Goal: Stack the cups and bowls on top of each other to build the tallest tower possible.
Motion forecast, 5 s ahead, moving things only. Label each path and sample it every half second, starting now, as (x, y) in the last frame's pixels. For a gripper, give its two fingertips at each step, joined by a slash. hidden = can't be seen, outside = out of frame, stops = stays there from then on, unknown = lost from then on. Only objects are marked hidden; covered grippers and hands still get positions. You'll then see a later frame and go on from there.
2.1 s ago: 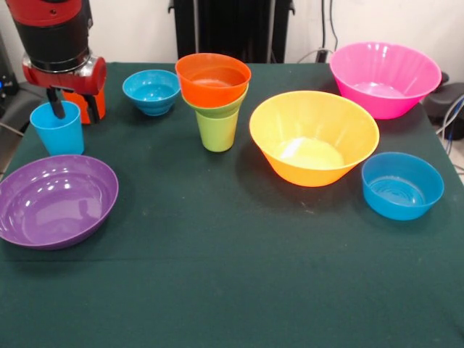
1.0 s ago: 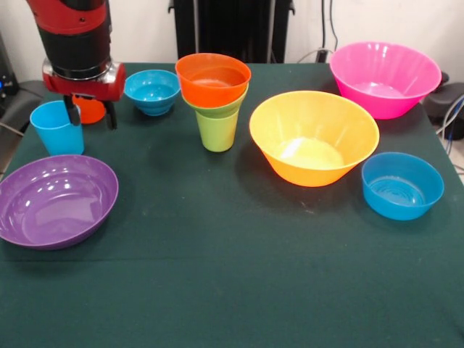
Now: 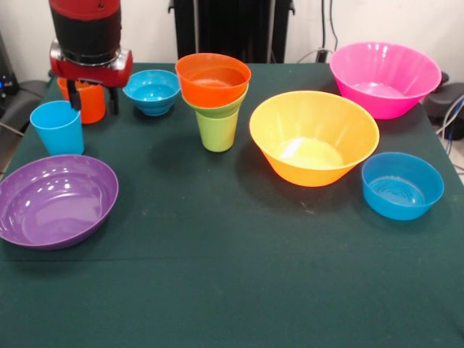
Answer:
gripper: (110, 112)/(83, 108) (117, 101)/(90, 97) (131, 103)/(104, 99) (145, 97)/(119, 94) (144, 90)/(119, 88) (102, 96)/(77, 92) (72, 99)/(47, 95) (76, 102)/(51, 98) (82, 105)/(56, 102) (82, 108)/(57, 105) (91, 117)/(66, 114)

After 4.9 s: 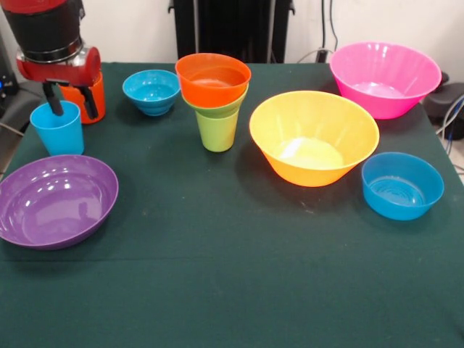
blue plastic cup: (58, 128) (58, 128) (58, 128) (58, 128) (58, 128) (58, 128) (58, 128) (59, 129) (59, 130) (59, 130) (41, 126)
gripper: (89, 115)/(64, 113) (94, 121)/(70, 119) (90, 122)/(65, 119) (87, 125)/(61, 122) (95, 129)/(70, 126) (99, 131)/(75, 128) (100, 131)/(75, 128) (96, 130)/(78, 129) (80, 127)/(80, 127) (79, 127)/(79, 127) (62, 117)/(62, 117)

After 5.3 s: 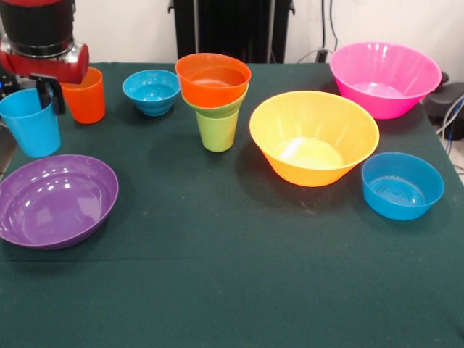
blue plastic cup: (30, 123) (27, 110) (30, 89) (44, 74) (66, 59) (102, 48) (146, 39) (172, 32) (179, 28) (186, 25) (192, 23)
gripper: (55, 111)/(55, 111) (51, 99)/(51, 99) (57, 77)/(57, 77) (73, 59)/(73, 59) (97, 42)/(97, 42) (131, 30)/(131, 30) (180, 18)/(180, 18) (207, 10)/(207, 10) (213, 7)/(213, 7) (216, 5)/(216, 5) (221, 6)/(221, 6)

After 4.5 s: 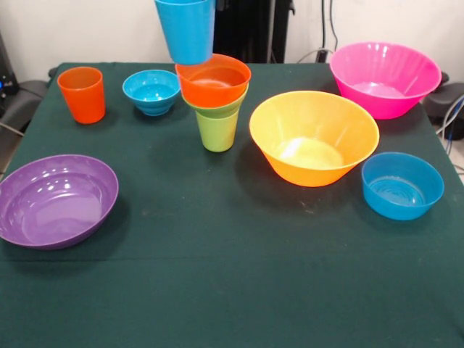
blue plastic cup: (186, 25) (192, 23) (199, 34) (203, 43) (200, 41) (201, 41) (207, 45) (206, 47) (203, 50) (201, 56) (204, 62)
gripper: (216, 5)/(216, 5) (221, 6)/(221, 6) (227, 21)/(227, 21) (229, 30)/(229, 30) (225, 28)/(225, 28) (226, 27)/(226, 27) (233, 32)/(233, 32) (232, 34)/(232, 34) (227, 35)/(227, 35) (227, 43)/(227, 43) (229, 52)/(229, 52)

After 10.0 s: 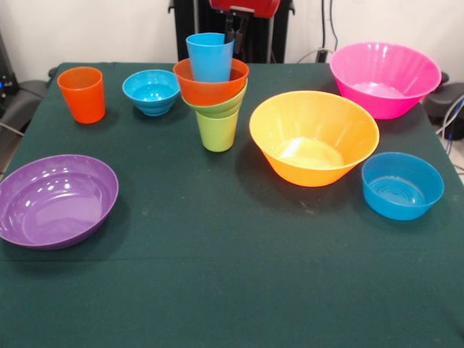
gripper: (234, 49)/(234, 49) (235, 49)/(235, 49) (247, 51)/(222, 47) (247, 50)/(222, 46) (247, 50)/(222, 46) (248, 49)/(224, 45) (253, 45)/(228, 41) (255, 40)/(230, 35) (255, 29)/(229, 23) (256, 20)/(230, 14) (252, 2)/outside

